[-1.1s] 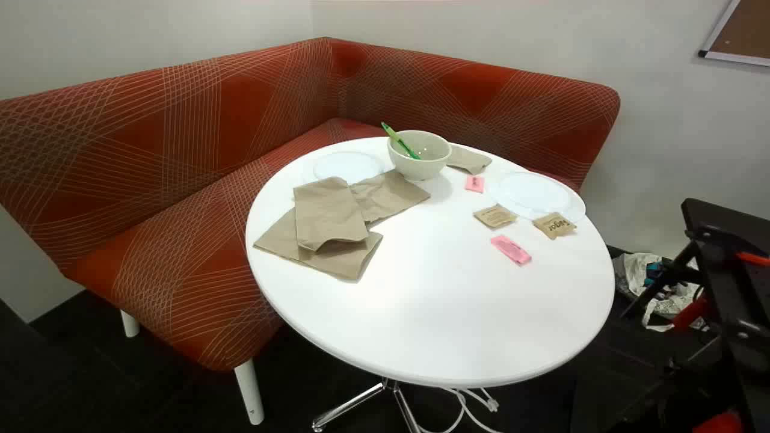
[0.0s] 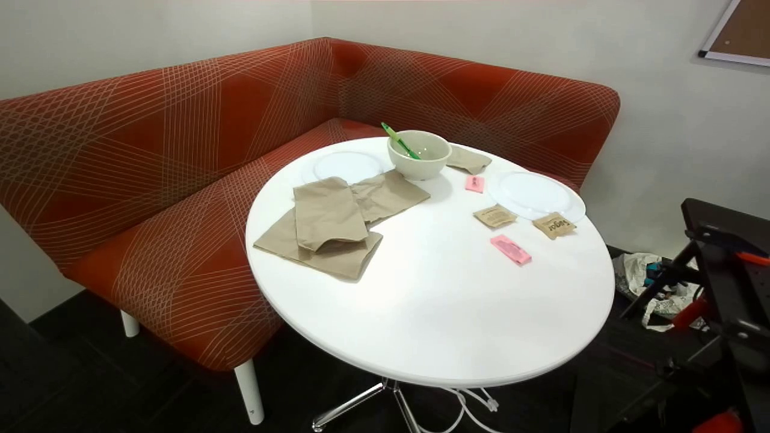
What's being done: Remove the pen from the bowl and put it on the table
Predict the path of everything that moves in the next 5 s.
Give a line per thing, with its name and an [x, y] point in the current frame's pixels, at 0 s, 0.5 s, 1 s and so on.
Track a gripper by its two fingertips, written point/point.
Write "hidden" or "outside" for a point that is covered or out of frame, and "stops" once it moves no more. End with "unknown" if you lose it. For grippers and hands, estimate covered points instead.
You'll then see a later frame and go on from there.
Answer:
gripper: outside outside [606, 15]/[590, 16] [579, 30]/[563, 35] [561, 34]/[542, 37] [524, 59]/[502, 63] [501, 89]/[483, 101] [480, 107]/[465, 123] [467, 122]/[451, 140] [448, 126]/[431, 143] [430, 130]/[415, 144]

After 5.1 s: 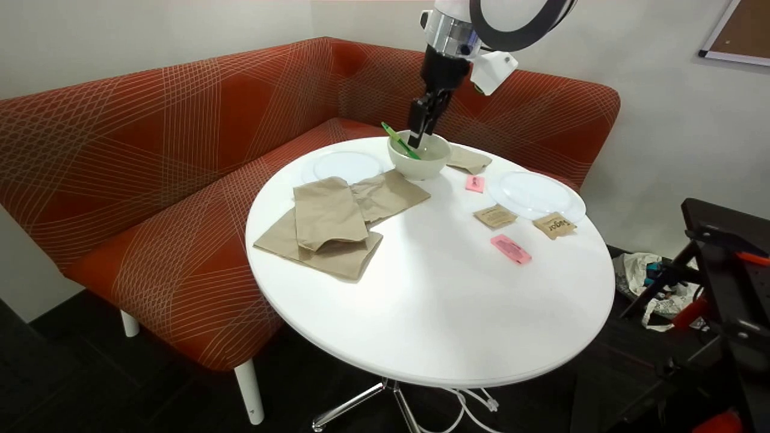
green pen: [404, 144] [404, 144] [404, 144] [404, 143] [402, 139] [408, 101] [415, 58] [478, 68] [544, 95] [559, 171] [522, 228]
gripper: [428, 132]/[415, 144] [424, 137]/[412, 150] [420, 150]/[411, 159] [415, 156]/[412, 159] [412, 151]/[410, 153] [407, 114]/[404, 116] [421, 69]/[418, 70] [479, 53]/[477, 54] [563, 107]/[562, 110] [577, 183]/[575, 188] [534, 241]/[532, 246]

